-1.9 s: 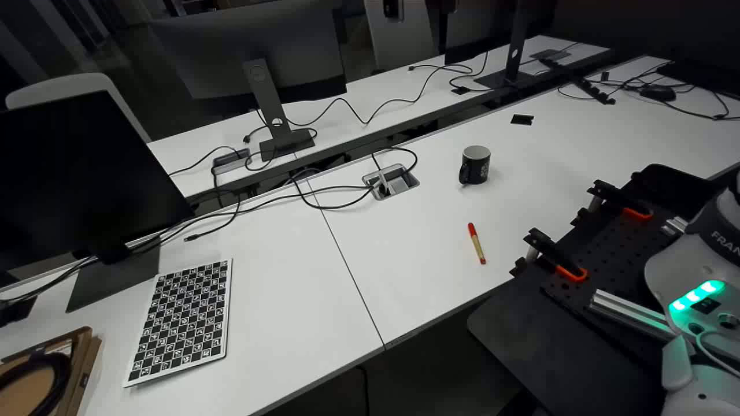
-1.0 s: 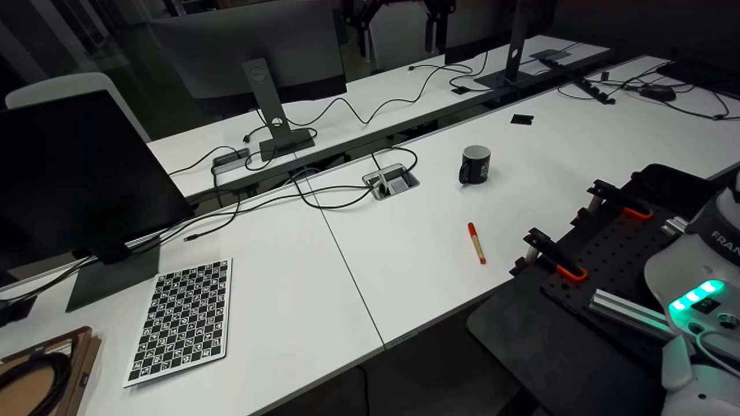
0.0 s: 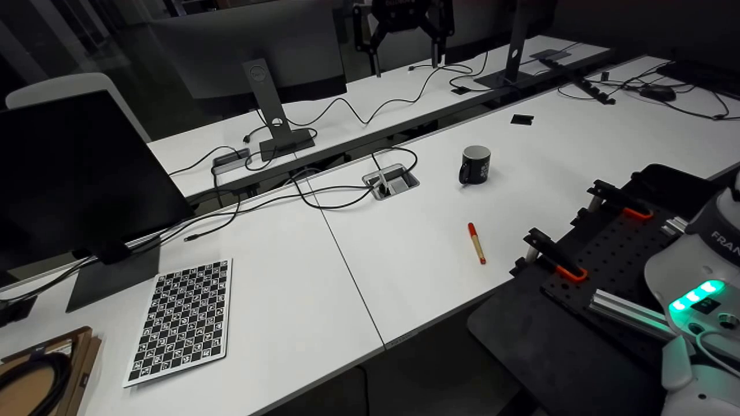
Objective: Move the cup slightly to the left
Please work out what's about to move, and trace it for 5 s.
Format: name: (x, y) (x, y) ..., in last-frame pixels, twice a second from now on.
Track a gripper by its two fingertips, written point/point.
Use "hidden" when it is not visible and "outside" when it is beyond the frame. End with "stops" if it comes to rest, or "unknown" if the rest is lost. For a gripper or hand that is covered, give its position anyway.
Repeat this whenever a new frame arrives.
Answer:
gripper: (432, 66)/(381, 75) (429, 93)/(384, 93) (432, 122)/(399, 112) (453, 134)/(429, 120) (461, 150)/(439, 138) (458, 155)/(436, 144) (459, 162)/(438, 152) (460, 165)/(439, 156) (473, 168)/(454, 159) stops

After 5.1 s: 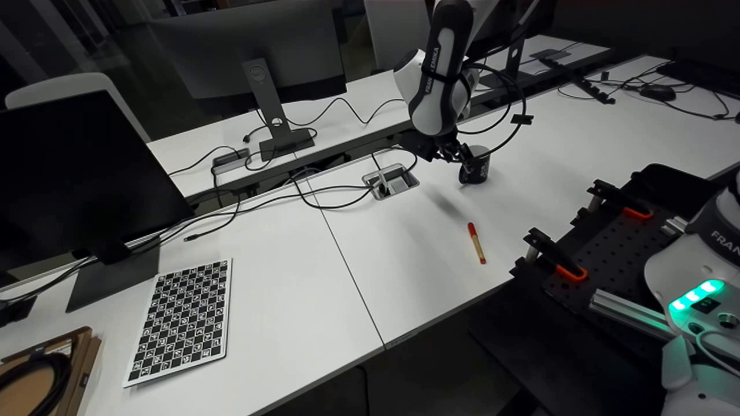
black mug: (475, 165) (475, 165) (475, 165) (476, 165) (476, 165) (476, 164) (475, 161) (473, 157) (458, 157) (442, 156) (429, 156)
gripper: (471, 171)/(452, 161) (475, 171)/(456, 161) (472, 167)/(452, 158) (476, 168)/(455, 159) (473, 169)/(462, 164) (469, 168)/(465, 166) (469, 168)/(465, 166) (466, 159)/(463, 157) (456, 152)/(452, 150) (439, 154)/(433, 154) (432, 158)/(427, 159)

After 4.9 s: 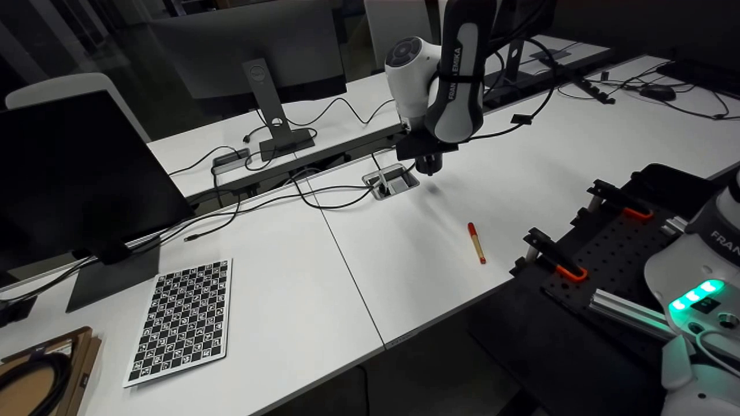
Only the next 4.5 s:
black mug: (429, 156) (427, 159) (420, 167) (426, 187) (427, 208) (424, 216) stops
gripper: (432, 158)/(426, 159) (433, 158)/(428, 160) (428, 166)/(422, 168) (433, 189)/(427, 190) (436, 213)/(430, 215) (433, 216)/(428, 218) (441, 215)/(422, 223) (443, 192)/(414, 204) (424, 157)/(397, 171) (402, 143)/(380, 160)

